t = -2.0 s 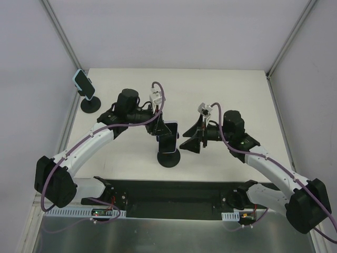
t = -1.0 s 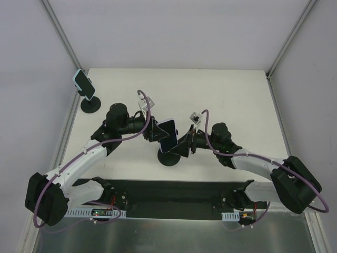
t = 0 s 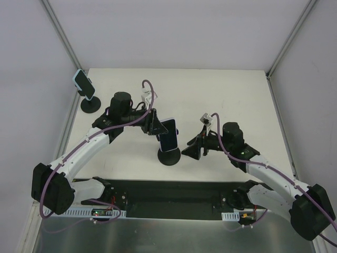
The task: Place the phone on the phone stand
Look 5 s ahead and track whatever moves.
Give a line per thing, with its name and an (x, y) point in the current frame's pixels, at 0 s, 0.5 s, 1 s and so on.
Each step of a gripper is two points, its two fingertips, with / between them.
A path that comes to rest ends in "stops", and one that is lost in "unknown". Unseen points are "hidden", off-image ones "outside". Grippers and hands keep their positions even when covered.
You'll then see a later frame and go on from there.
black phone with lavender case: (168, 135) (168, 134) (164, 132) (161, 129) (161, 126) (161, 125) (161, 126) (160, 125) (159, 126) (159, 127) (158, 124)
black phone stand with round base: (168, 149) (168, 149) (166, 146) (165, 144) (165, 142) (166, 140) (166, 140) (169, 140) (169, 141) (165, 143) (165, 141)
robot's left gripper: (166, 128)/(168, 130) (167, 127)/(167, 128) (160, 127)/(161, 128) (157, 123)/(158, 124) (157, 123)/(158, 123) (157, 122)/(157, 123) (157, 123)/(158, 123) (156, 122)/(156, 122) (154, 120)/(155, 119) stops
robot's right gripper: (182, 152)/(187, 144) (175, 151)/(180, 143) (170, 146)/(175, 144) (161, 147)/(166, 147) (158, 140)/(162, 140) (160, 142)/(162, 142) (161, 138)/(164, 140) (163, 134)/(164, 137) (164, 134)/(164, 134) (160, 137)/(163, 140) (159, 139)/(161, 140)

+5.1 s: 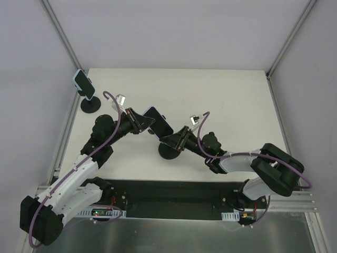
black phone with lavender case: (157, 123) (157, 124) (141, 120) (110, 112) (83, 105) (76, 104) (74, 101) (72, 102) stops
black phone stand with round base: (165, 141) (165, 142) (141, 136) (111, 127) (86, 121) (83, 119) stops
robot's left gripper: (154, 119)/(155, 119) (153, 120)/(154, 120) (140, 116)/(141, 116) (102, 104)/(103, 104) (75, 99)/(76, 98) (69, 98)/(70, 98) (67, 96)/(68, 96) (66, 97)/(69, 96) (52, 99)/(69, 94) (67, 98)/(85, 90) (142, 104)/(157, 111)
robot's right gripper: (159, 139)/(161, 140) (159, 138)/(161, 140) (159, 147)/(161, 148) (171, 137)/(171, 135) (182, 133)/(183, 128) (188, 132)/(187, 127) (187, 131)/(187, 127) (187, 131)/(187, 127) (187, 131)/(187, 127) (188, 130)/(191, 127) (198, 129)/(210, 128)

